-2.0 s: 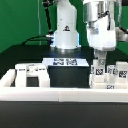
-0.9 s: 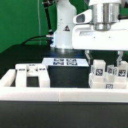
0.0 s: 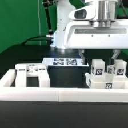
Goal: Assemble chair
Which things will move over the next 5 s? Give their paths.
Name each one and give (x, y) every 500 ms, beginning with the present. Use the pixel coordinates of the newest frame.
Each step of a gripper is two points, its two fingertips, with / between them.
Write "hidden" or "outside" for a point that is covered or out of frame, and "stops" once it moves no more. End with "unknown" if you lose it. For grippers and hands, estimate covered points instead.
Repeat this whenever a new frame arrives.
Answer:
gripper: (87, 65)/(109, 65) (87, 66)/(109, 66) (93, 66)/(102, 66) (92, 66)/(102, 66) (92, 65)/(99, 67) (93, 65)/(97, 67) (94, 65)/(96, 67) (90, 63)/(104, 66) (89, 64)/(109, 66) (87, 65)/(110, 65) (85, 65)/(107, 66)

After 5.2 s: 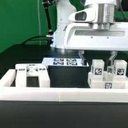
white chair leg: (98, 70) (96, 70) (96, 70) (97, 70) (97, 71) (97, 71) (98, 71) (97, 71) (97, 71) (96, 71) (92, 70)
white chair seat: (107, 81) (106, 81) (107, 81) (107, 81) (107, 81) (107, 81) (107, 81) (107, 81) (107, 81) (106, 81) (103, 81)
white chair leg: (120, 71) (119, 71) (120, 71) (120, 71) (120, 71) (120, 71) (120, 71) (120, 71) (119, 71) (119, 72) (115, 73)
gripper: (86, 65)/(107, 66) (91, 66)/(101, 66) (92, 65)/(101, 66) (92, 65)/(99, 66) (94, 64)/(98, 66) (93, 64)/(101, 68) (87, 64)/(104, 67) (87, 64)/(109, 66) (85, 64)/(107, 65) (91, 64)/(102, 65) (90, 64)/(99, 65)

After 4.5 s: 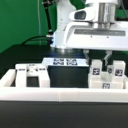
white chair leg: (96, 71) (92, 70) (89, 71) (88, 71) stops
white chair seat: (106, 81) (103, 81) (101, 82) (100, 82) stops
white chair leg: (119, 72) (115, 73) (113, 74) (111, 75) (110, 76) stops
gripper: (91, 64)/(102, 65) (90, 64)/(99, 65) (84, 62)/(93, 64) (80, 58)/(101, 60) (82, 55)/(104, 57) (80, 54)/(101, 56) (77, 59)/(97, 61) (77, 59)/(96, 61) (78, 60)/(97, 62) (80, 68)/(99, 71) (81, 71)/(100, 75)

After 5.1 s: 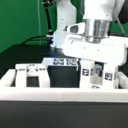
white chair leg: (88, 72) (88, 72) (87, 72) (83, 71) (77, 70) (76, 65) (75, 60) (73, 57) (66, 58) (62, 60) (61, 60)
white chair seat: (99, 82) (99, 82) (98, 82) (94, 82) (88, 81) (88, 78) (87, 74) (86, 70) (80, 68) (76, 67) (75, 65)
white chair leg: (110, 76) (110, 76) (110, 75) (105, 75) (98, 74) (98, 69) (98, 64) (95, 61) (87, 64) (83, 65) (83, 64)
gripper: (81, 72)/(100, 76) (81, 74)/(100, 78) (81, 75)/(99, 80) (87, 76)/(93, 78) (89, 77)/(90, 77) (89, 72)/(90, 73) (88, 64)/(89, 65) (87, 60)/(88, 60) (81, 56)/(82, 57) (75, 53)/(76, 54) (73, 55)/(74, 55)

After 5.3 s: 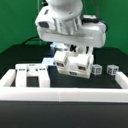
white chair leg: (61, 60) (58, 65) (61, 66) (64, 66) (66, 68) (64, 71) (63, 74) (66, 75) (68, 75) stops
white chair seat: (75, 63) (73, 65) (76, 65) (79, 66) (81, 66) (78, 67) (78, 68) (82, 67) (84, 67) stops
white chair leg: (83, 64) (78, 70) (82, 70) (85, 70) (87, 71) (84, 74) (81, 77) (81, 79) (81, 80) stops
gripper: (73, 50)/(74, 51) (70, 52)/(71, 52) (76, 52)/(77, 52) (75, 53)/(76, 53) (79, 54)/(80, 54) (73, 55)/(74, 56) (67, 57)/(75, 58) (59, 50)/(78, 53) (55, 40)/(74, 42) (48, 42)/(68, 43) (45, 39)/(66, 42)

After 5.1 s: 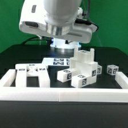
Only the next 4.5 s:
gripper: (45, 39)/(65, 42) (32, 41)/(53, 43) (27, 40)/(49, 41) (21, 42)/(44, 43) (22, 47)/(45, 49) (26, 50)/(49, 52) (28, 55)/(50, 56) (30, 61)/(51, 61) (31, 62)/(52, 62) (31, 70)/(52, 69)

